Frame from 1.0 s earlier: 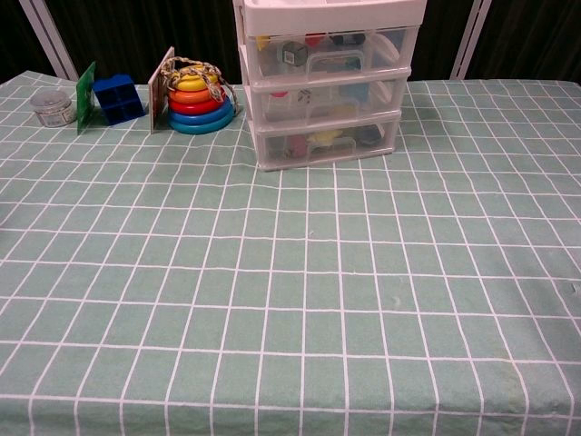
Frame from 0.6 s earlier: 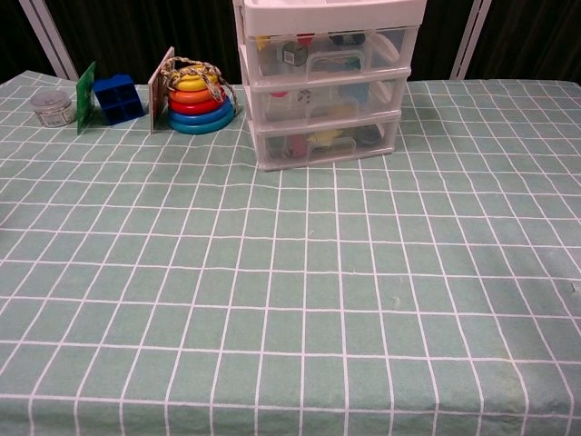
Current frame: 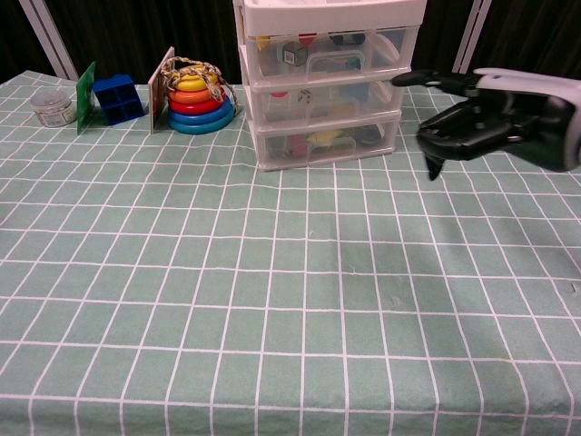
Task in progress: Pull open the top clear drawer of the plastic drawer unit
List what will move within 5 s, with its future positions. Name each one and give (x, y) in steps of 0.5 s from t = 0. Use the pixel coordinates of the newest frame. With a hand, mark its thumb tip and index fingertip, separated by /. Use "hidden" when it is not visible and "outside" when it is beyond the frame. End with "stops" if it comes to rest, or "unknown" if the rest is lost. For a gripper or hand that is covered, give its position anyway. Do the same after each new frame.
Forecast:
clear top drawer: (329, 49) (329, 49) (329, 49) (323, 49) (318, 51) (321, 58) (321, 61) (321, 61) (322, 62) (324, 69) (326, 82)
small grey cube: (294, 54) (294, 54) (294, 54) (287, 53) (283, 55) (285, 62) (286, 64) (286, 64) (286, 65) (288, 72) (288, 86)
right robot hand: (432, 178)/(392, 81) (355, 164)/(334, 81) (333, 146)/(315, 65) (323, 142)/(304, 66) (318, 144)/(295, 71) (329, 163)/(301, 86) (403, 148)/(332, 48) (457, 101)/(371, 11) (444, 103)/(351, 45) (454, 119)/(357, 60) (476, 131)/(364, 66)

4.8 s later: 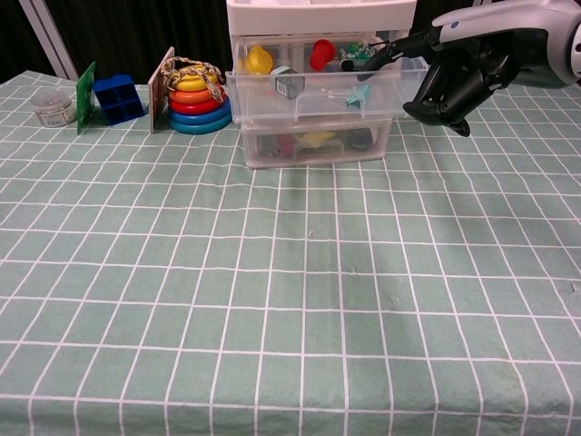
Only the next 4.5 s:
small grey cube: (288, 83) (290, 92) (290, 92) (290, 92) (290, 92) (290, 92) (290, 75) (344, 106) (370, 189) (350, 273)
right robot hand: (467, 134)/(359, 77) (491, 126)/(371, 48) (388, 44)/(327, 8) (331, 64)/(275, 31) (319, 90)/(269, 62) (316, 99)/(274, 80) (308, 83)/(276, 64) (364, 117)/(328, 91) (392, 200)/(355, 173) (370, 280)/(335, 261)

